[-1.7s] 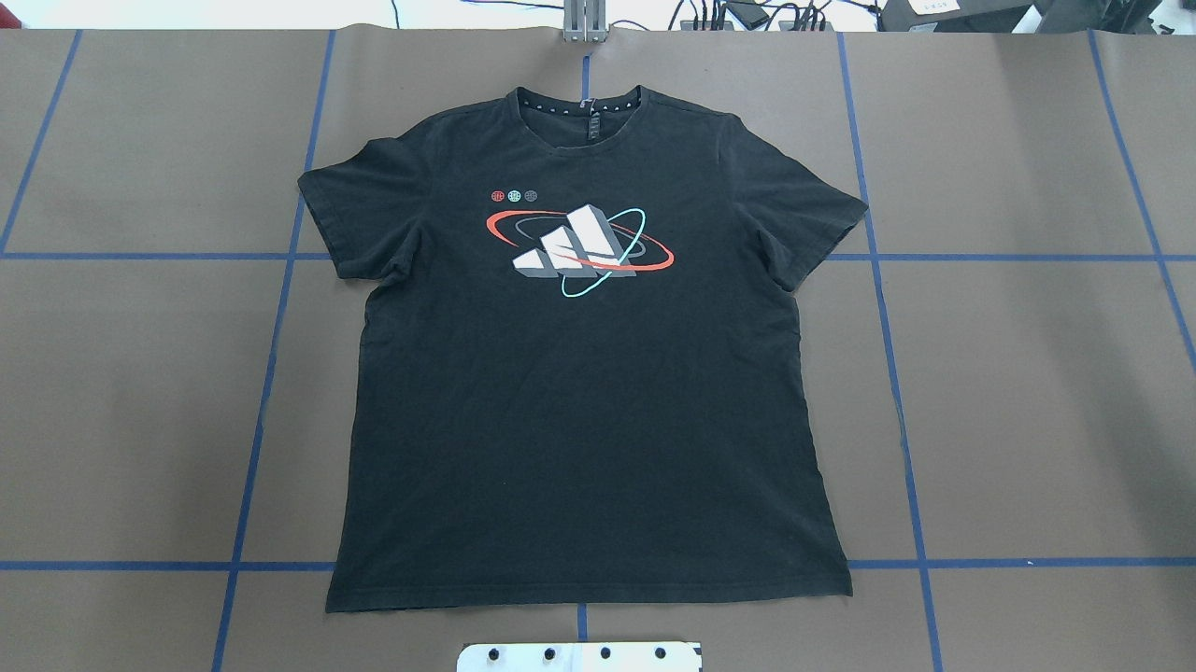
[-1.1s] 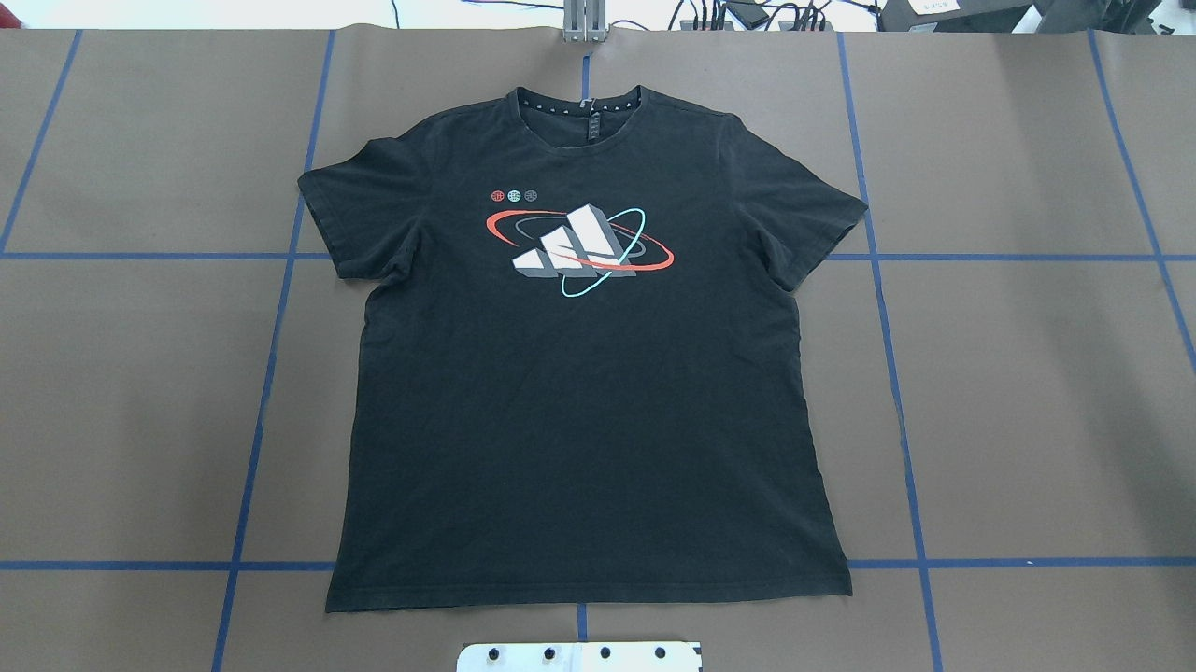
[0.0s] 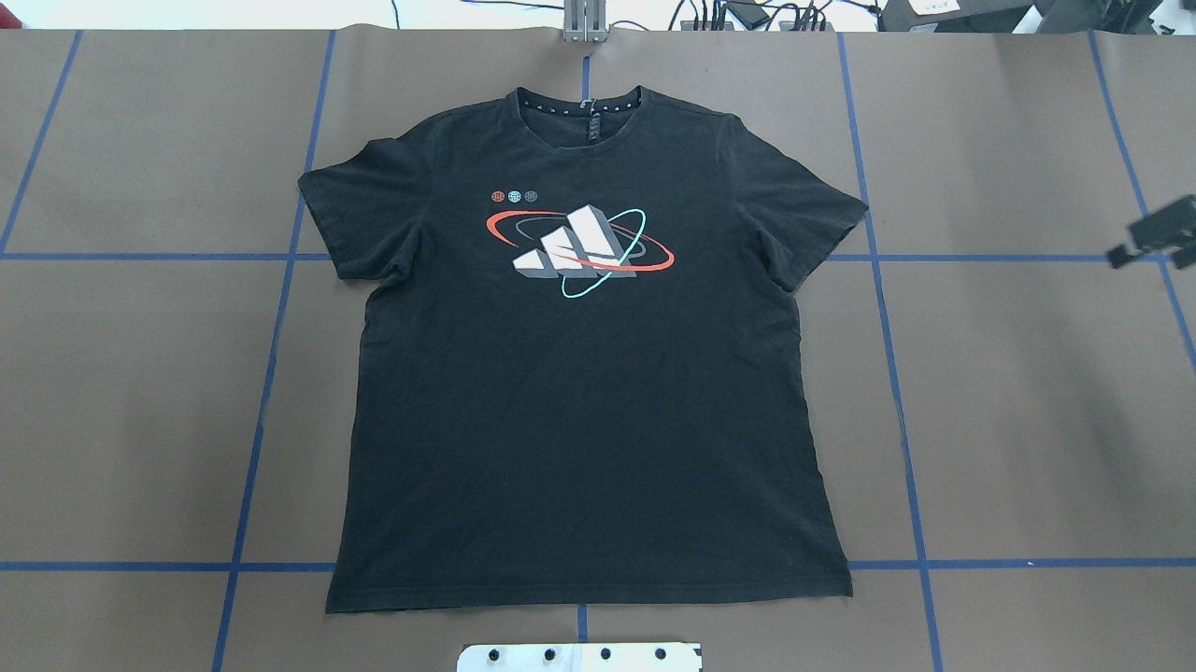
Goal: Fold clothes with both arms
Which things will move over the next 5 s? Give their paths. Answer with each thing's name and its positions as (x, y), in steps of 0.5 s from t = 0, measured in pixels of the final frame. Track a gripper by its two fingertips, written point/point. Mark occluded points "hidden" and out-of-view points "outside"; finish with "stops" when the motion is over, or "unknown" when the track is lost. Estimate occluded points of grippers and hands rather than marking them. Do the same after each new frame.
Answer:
robot's right gripper: (1072, 249)/(1132, 249) (911, 162)/(972, 170) (858, 174)/(911, 181) (847, 194)/(897, 201) (847, 199)/(893, 207) (849, 206)/(893, 215) (858, 216)/(871, 219) (848, 209)/(848, 209) (771, 190)/(771, 190) (683, 184)/(683, 184) (643, 185)/(656, 191)

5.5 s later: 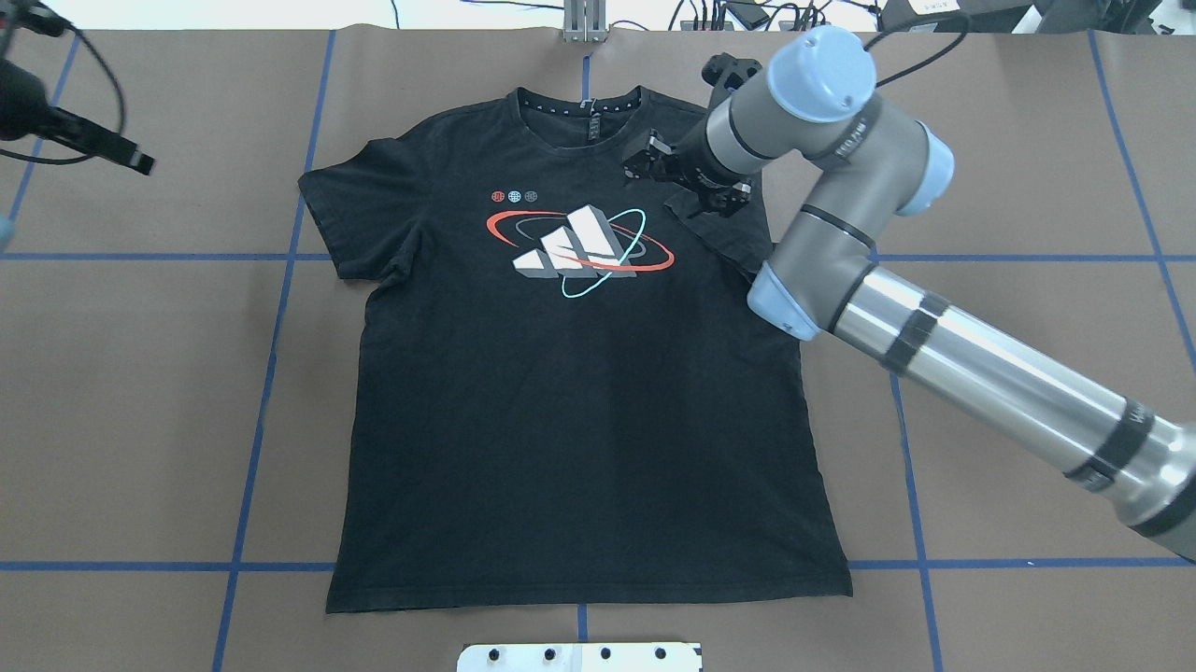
robot's left gripper: (85, 145)/(140, 166) (203, 156)/(250, 172) (259, 174)/(289, 180) (280, 179)/(309, 185) (283, 180)/(313, 186) (292, 185)/(318, 191) (308, 188)/(312, 189) (332, 166)/(332, 166) (417, 157)/(418, 157) (480, 173)/(481, 173) (468, 174)/(507, 162)
robot's right gripper: (630, 187)/(681, 210) (668, 208)/(726, 235) (684, 215)/(741, 242) (688, 218)/(745, 245) (690, 220)/(746, 247) (691, 223)/(747, 250) (692, 224)/(749, 251) (693, 225)/(750, 251) (705, 234)/(761, 260) (707, 240)/(763, 265) (707, 246)/(762, 275)

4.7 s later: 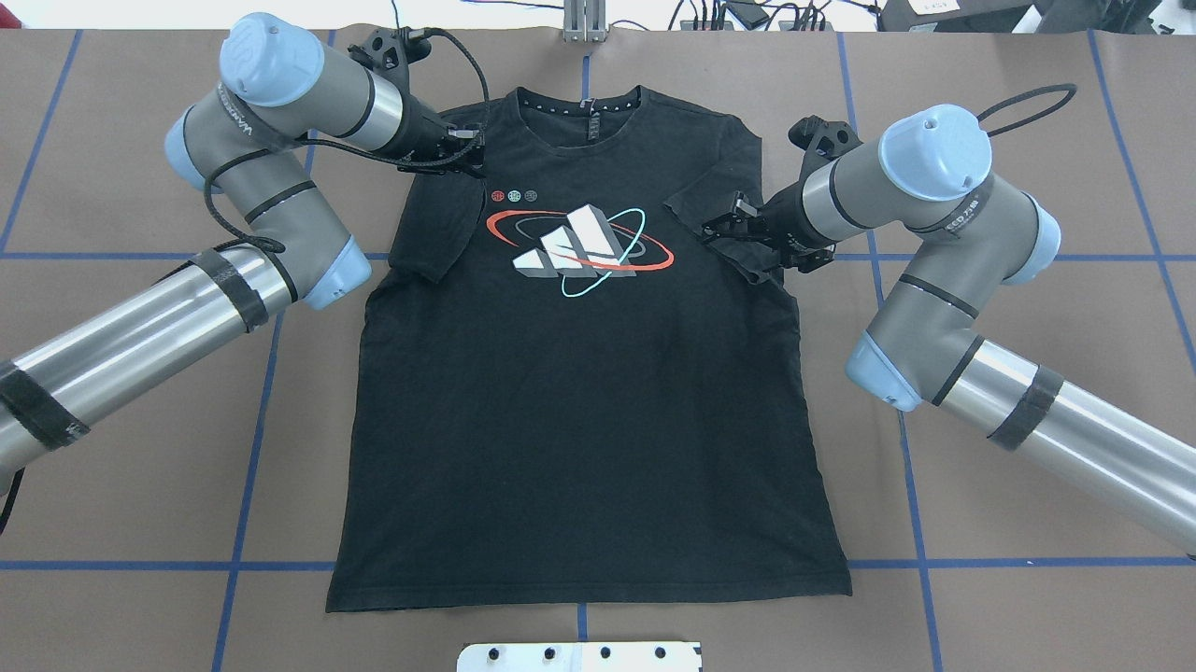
robot's left gripper: (479, 173)/(491, 170) (447, 183)/(501, 164) (387, 227)/(439, 209) (371, 250)/(423, 232) (366, 262)/(417, 242) stops
robot's right gripper: (705, 240)/(762, 266) (721, 278)/(776, 310) (779, 426)/(838, 455) (803, 511)/(866, 537) (804, 541)/(866, 564) (808, 550)/(850, 566) (835, 571)/(837, 572) (840, 582)/(844, 583) (829, 581)/(854, 590) (819, 588)/(864, 602) (824, 592)/(853, 601)

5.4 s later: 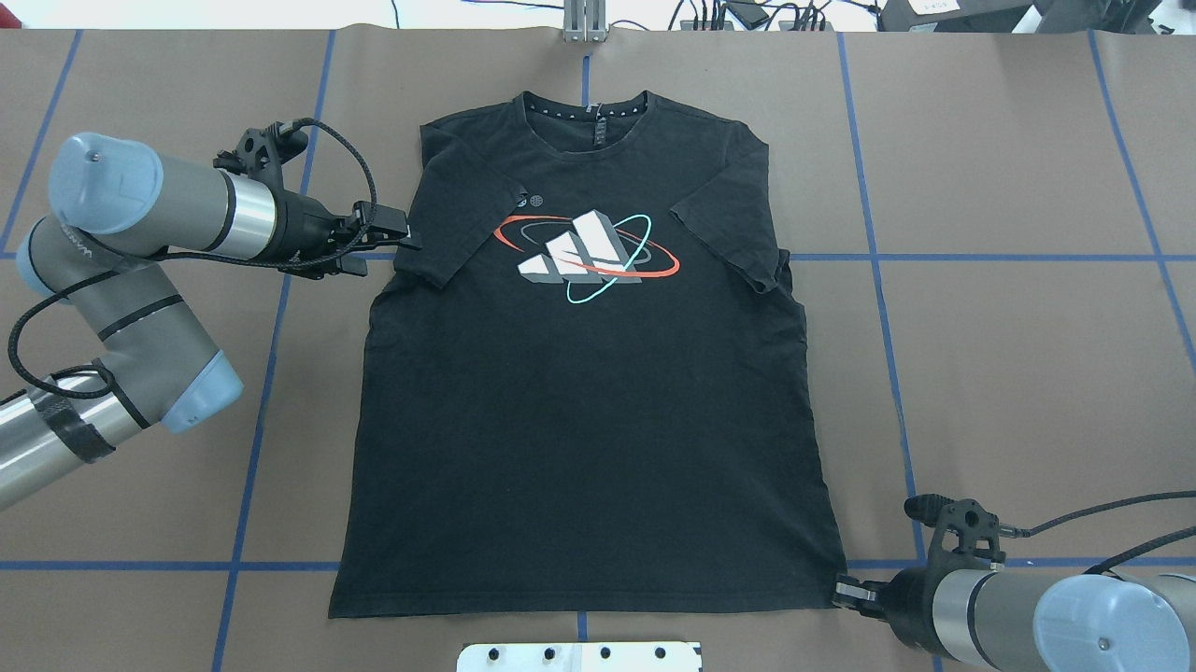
black printed t-shirt: (589, 370) (594, 373) (600, 377) (600, 377) (600, 377) (600, 377) (600, 377) (600, 379) (604, 396) (601, 385) (599, 375)
robot's left gripper: (368, 273)/(419, 249) (362, 375)/(419, 348) (343, 509)/(409, 477) (294, 584)/(362, 550) (301, 618)/(361, 587) (315, 625)/(370, 597) (338, 618)/(358, 607) (352, 617)/(354, 617) (339, 631)/(341, 630) (330, 581)/(332, 580) (348, 474)/(349, 473)
robot's right gripper: (837, 596)/(839, 596) (864, 602)/(866, 603) (870, 607)/(872, 607) (869, 608)/(871, 608) (871, 608)/(872, 608) (870, 608)/(872, 608) (869, 608)/(870, 608) (868, 608)/(869, 609) (888, 622)/(890, 623) (906, 584)/(908, 585) (856, 461)/(857, 462)

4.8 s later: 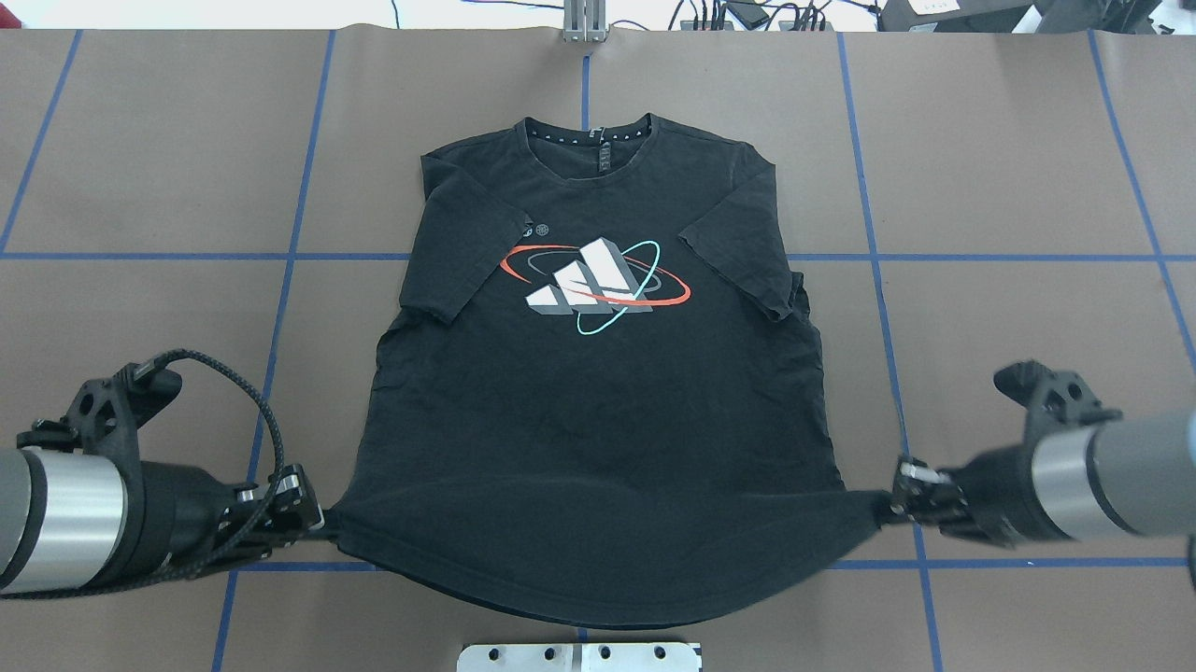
black printed t-shirt: (600, 379) (600, 343) (603, 281) (600, 264) (595, 253) stops
robot's left gripper: (339, 522)/(340, 521) (360, 378)/(361, 378) (355, 279)/(356, 278) (333, 208)/(335, 208) (358, 153)/(359, 152) (360, 151)/(376, 144) (345, 155)/(390, 136) (347, 152)/(392, 132) stops
robot's right gripper: (885, 516)/(887, 517) (844, 375)/(846, 376) (878, 281)/(880, 282) (866, 217)/(867, 218) (830, 171)/(831, 171) (812, 162)/(815, 164) (778, 143)/(820, 167) (778, 225)/(830, 261) (786, 299)/(834, 336) (789, 336)/(835, 369) (788, 351)/(825, 377)

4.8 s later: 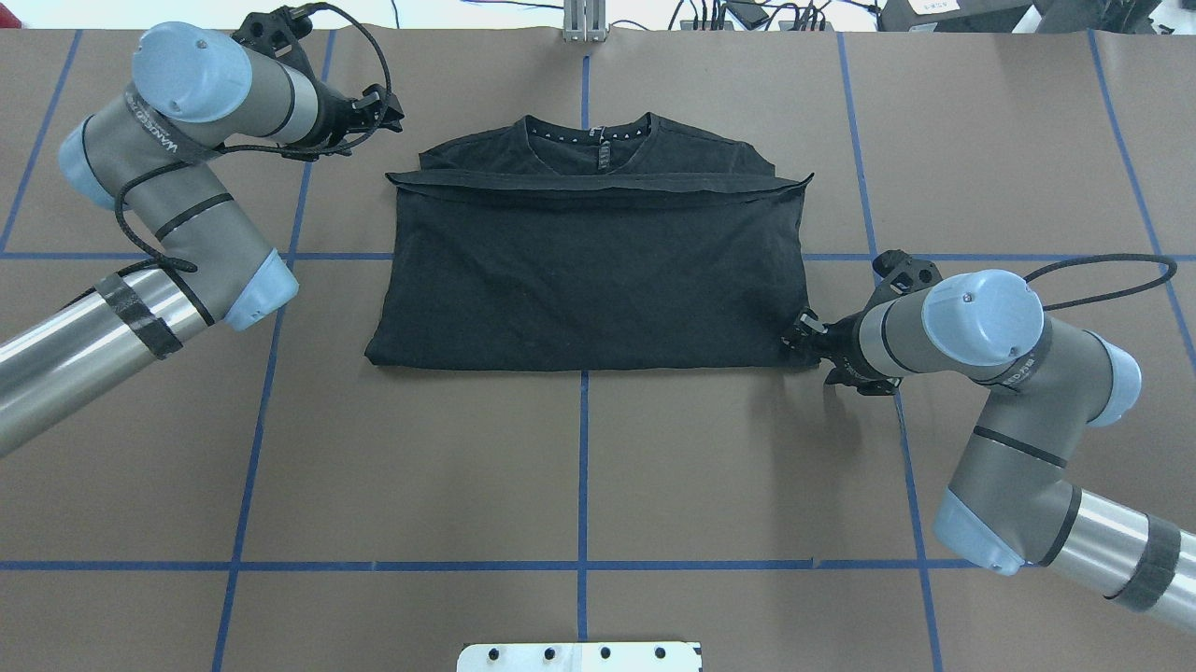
black printed t-shirt: (596, 250) (596, 250) (596, 250) (620, 276) (635, 313) (641, 353) (647, 385) (647, 385) (647, 385) (641, 380) (610, 357)
robot's left gripper: (348, 148)/(395, 127) (349, 147)/(396, 126) (349, 147)/(396, 126) (351, 142)/(398, 120) (356, 141)/(405, 119) (329, 177)/(377, 153) (343, 256)/(393, 230) (367, 327)/(416, 303) (373, 341)/(416, 320) (397, 338)/(398, 338) (376, 269)/(377, 269)
robot's right gripper: (787, 348)/(829, 376) (797, 361)/(811, 370) (805, 367)/(805, 367) (830, 393)/(830, 393) (796, 531)/(796, 531) (756, 627)/(788, 654) (755, 529)/(819, 591) (767, 485)/(829, 546) (770, 476)/(831, 537) (769, 471)/(829, 533) (773, 456)/(833, 518)

